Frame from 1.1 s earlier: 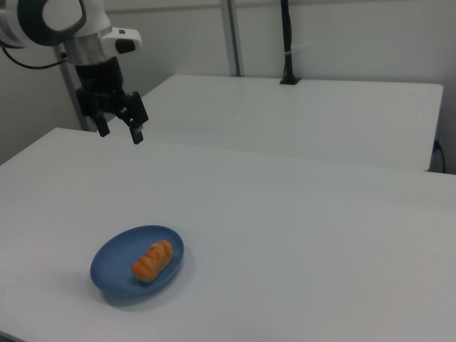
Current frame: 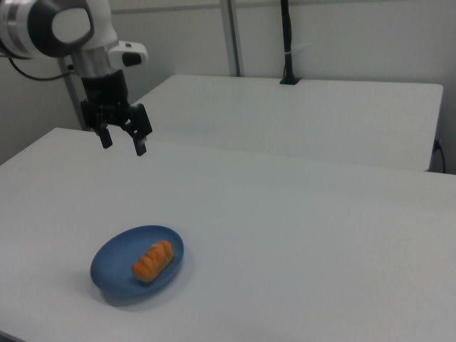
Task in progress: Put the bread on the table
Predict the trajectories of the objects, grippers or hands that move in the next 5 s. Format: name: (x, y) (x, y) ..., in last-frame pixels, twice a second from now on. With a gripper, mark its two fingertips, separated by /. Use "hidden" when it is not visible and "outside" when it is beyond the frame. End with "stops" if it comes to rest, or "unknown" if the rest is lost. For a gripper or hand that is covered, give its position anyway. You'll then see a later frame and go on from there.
golden bread loaf: (152, 261) (152, 261) (152, 261) (153, 262) (153, 262) (153, 259) (145, 230) (137, 201) (93, 190) (49, 180) (4, 170)
gripper: (141, 152)/(110, 146) (149, 190)/(120, 183) (154, 224)/(126, 216) (162, 249)/(134, 241) (168, 261)/(143, 252) (163, 264)/(150, 259) (157, 259)/(152, 258) (144, 205)/(139, 203) (132, 155)/(126, 154) (68, 147)/(62, 146) outside

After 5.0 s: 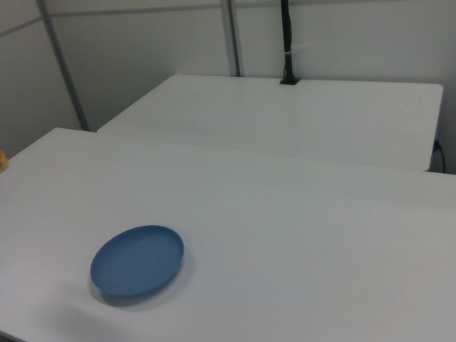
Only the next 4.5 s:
golden bread loaf: (0, 169) (0, 200) (0, 231) (0, 238) (0, 245) stops
gripper: outside outside outside outside outside outside (37, 187)/(12, 186) (108, 150)/(79, 148) (145, 148)/(114, 141) (143, 149)/(111, 143)

